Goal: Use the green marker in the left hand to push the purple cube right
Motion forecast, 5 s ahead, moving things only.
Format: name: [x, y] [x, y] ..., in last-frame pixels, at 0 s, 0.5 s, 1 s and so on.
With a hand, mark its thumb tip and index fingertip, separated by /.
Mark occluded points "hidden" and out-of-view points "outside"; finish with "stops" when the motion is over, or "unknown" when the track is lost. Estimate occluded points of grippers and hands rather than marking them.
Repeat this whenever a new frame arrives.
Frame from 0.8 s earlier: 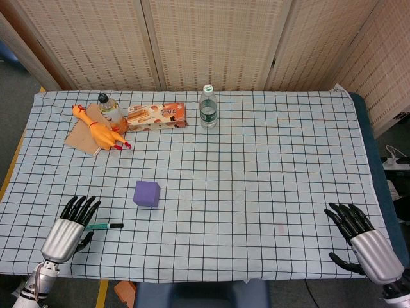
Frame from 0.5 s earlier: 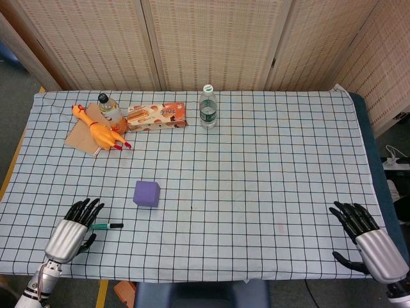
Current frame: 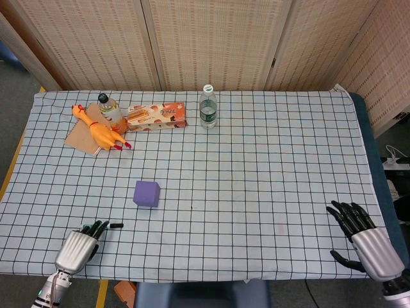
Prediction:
green marker with black cap: [103, 227] [102, 228] [102, 228] [102, 220] [103, 205] [110, 194] [121, 192] [136, 192] [150, 191] [164, 192] [179, 195]
purple cube: [147, 194] [147, 194] [147, 194] [147, 194] [147, 194] [147, 194] [152, 194] [166, 194] [180, 195] [194, 196] [208, 200]
left robot hand: [97, 245]/[108, 222] [99, 233]/[104, 218] [98, 232]/[102, 219] [97, 224]/[101, 213] [98, 208]/[102, 197] [104, 198]/[110, 186] [115, 195]/[122, 183] [130, 195]/[137, 184] [145, 194]/[152, 183] [159, 194]/[167, 184] [174, 197]/[182, 187]
right robot hand: [331, 252]/[326, 207] [329, 255]/[324, 211] [329, 255]/[322, 211] [330, 254]/[323, 210] [327, 253]/[320, 210] [325, 252]/[317, 209] [325, 252]/[317, 209] [326, 252]/[319, 209] [327, 252]/[320, 209] [330, 252]/[322, 209] [331, 253]/[324, 209]

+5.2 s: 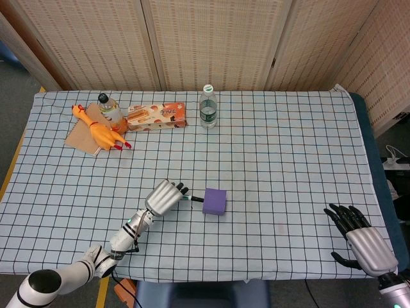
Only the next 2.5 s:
green marker with black cap: [185, 197] [200, 202] [212, 205] [204, 202] [159, 200] [120, 205]
purple cube: [215, 201] [230, 205] [241, 206] [247, 206] stops
left robot hand: [181, 199]/[188, 189] [195, 204]/[203, 194] [208, 207]/[215, 197] [200, 205]/[207, 195] [153, 203]/[160, 193] [115, 209]/[120, 197]
right robot hand: [331, 253]/[324, 209] [334, 253]/[327, 209] [338, 252]/[333, 207] [341, 250]/[337, 205] [335, 251]/[329, 207] [329, 252]/[322, 209]

